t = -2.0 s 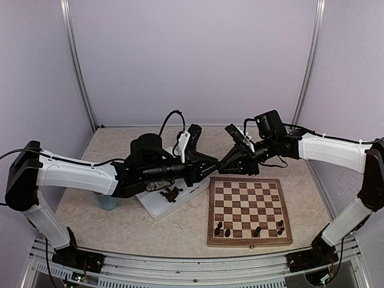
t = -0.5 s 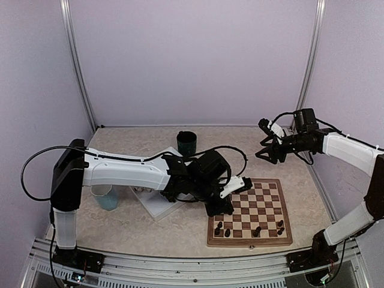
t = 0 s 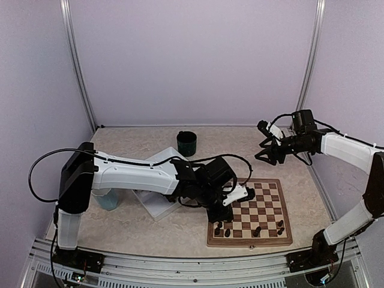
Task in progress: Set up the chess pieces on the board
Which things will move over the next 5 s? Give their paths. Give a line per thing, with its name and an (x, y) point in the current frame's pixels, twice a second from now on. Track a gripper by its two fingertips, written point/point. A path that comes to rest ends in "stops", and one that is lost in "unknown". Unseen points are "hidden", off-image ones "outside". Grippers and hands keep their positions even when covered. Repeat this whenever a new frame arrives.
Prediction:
robot's left gripper: (231, 217)/(232, 219) (231, 222)/(232, 224) (231, 222)/(232, 225) (230, 221)/(231, 225) (231, 221)/(233, 227) (230, 207)/(231, 211) (190, 183)/(195, 186) (163, 186)/(168, 187) (171, 195)/(176, 196) (169, 198)/(175, 199) (168, 196)/(175, 197)
robot's right gripper: (256, 157)/(261, 146) (256, 157)/(260, 147) (255, 159)/(260, 148) (255, 159)/(260, 148) (255, 160)/(259, 150) (255, 162)/(259, 151) (255, 162)/(259, 153) (231, 164)/(232, 155) (228, 175)/(229, 167) stops

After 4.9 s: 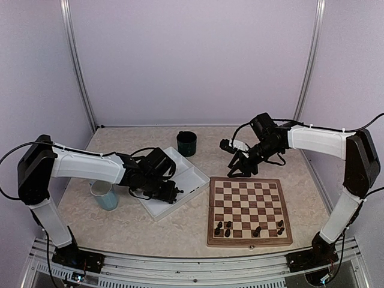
dark chess pawn: hidden hidden (178, 191) (181, 179) (177, 178) hidden hidden (176, 176) (182, 167) (184, 167) (185, 168)
dark chess knight: hidden hidden (178, 196) (180, 185) (176, 183) hidden hidden (172, 180) (179, 172) (181, 173) (183, 174)
robot's left gripper: (168, 196)/(175, 197) (170, 202)/(175, 203) (171, 201)/(174, 202) (174, 189)/(176, 189) (171, 187)/(173, 187) (172, 189)/(173, 189) (170, 187)/(172, 187) (169, 187)/(171, 187) (177, 177)/(179, 177) (178, 178)/(180, 178) (180, 180)/(182, 181)
robot's right gripper: (229, 176)/(230, 168) (229, 177)/(230, 169) (227, 180)/(227, 172) (199, 185)/(196, 172) (184, 187)/(181, 173) (178, 191)/(174, 177) (177, 189)/(175, 176) (185, 183)/(183, 170) (187, 173)/(184, 171) (188, 169)/(184, 169) (188, 164)/(186, 165)

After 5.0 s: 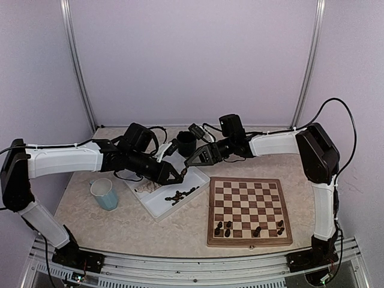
dark chess pawn: (185, 168) (185, 168) (185, 169) (185, 167) (227, 163) (259, 198) (271, 215) (274, 223) stops
robot's right gripper: (188, 164)/(186, 165) (188, 166)/(186, 166) (187, 166)/(186, 166) (188, 164)/(187, 163) (227, 145)/(228, 144) (259, 197)/(259, 195) (271, 215)/(271, 213) (274, 223)/(273, 221) (271, 224)/(271, 222) (272, 226)/(270, 222) (274, 228)/(271, 221)

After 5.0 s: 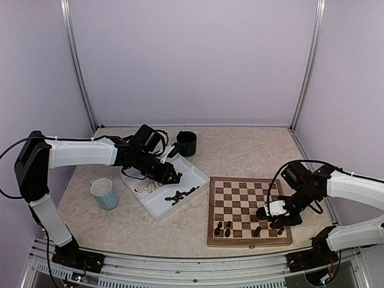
dark chess knight: (179, 176) (184, 184) hidden hidden hidden (220, 163) (225, 160) (227, 160) hidden hidden hidden
robot's left gripper: (176, 181)/(178, 181) (182, 188)/(184, 188) (193, 196)/(195, 196) (197, 206)/(198, 206) (195, 203)/(197, 203) (206, 159)/(212, 163) (218, 155)/(224, 159) (225, 158)/(227, 160) (247, 161)/(249, 164) (277, 208)/(279, 212) (276, 229)/(277, 233)
robot's right gripper: (274, 228)/(271, 221) (250, 197)/(248, 187) (208, 199)/(204, 186) (203, 205)/(199, 194) (204, 201)/(203, 196) (223, 168)/(222, 165) (227, 166)/(226, 163) (227, 165)/(226, 162) (270, 153)/(272, 146) (276, 152)/(280, 146) (275, 153)/(279, 147)

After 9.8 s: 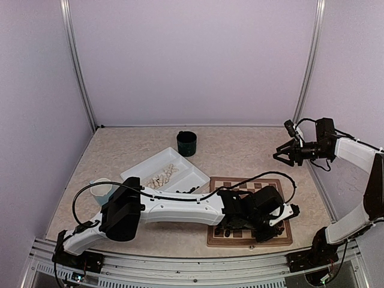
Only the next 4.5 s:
slender dark chess piece: hidden hidden hidden (172, 199) (172, 199) (173, 198) (173, 197) (173, 187) (172, 178) (171, 175)
robot's left gripper: (275, 229)/(277, 235) (277, 225)/(280, 233) (243, 198)/(248, 207) (176, 176)/(183, 181) (161, 186)/(168, 192) (164, 194)/(170, 200) (166, 199)/(167, 200) (166, 190)/(167, 191) (165, 185)/(166, 185) (164, 181)/(165, 182)
robot's right gripper: (274, 156)/(277, 150) (274, 156)/(277, 151) (274, 157)/(277, 151) (275, 148)/(278, 141) (257, 157)/(258, 151) (254, 160)/(255, 154) (250, 163)/(251, 157) (231, 167)/(231, 159) (188, 177)/(186, 166) (175, 172)/(174, 162)

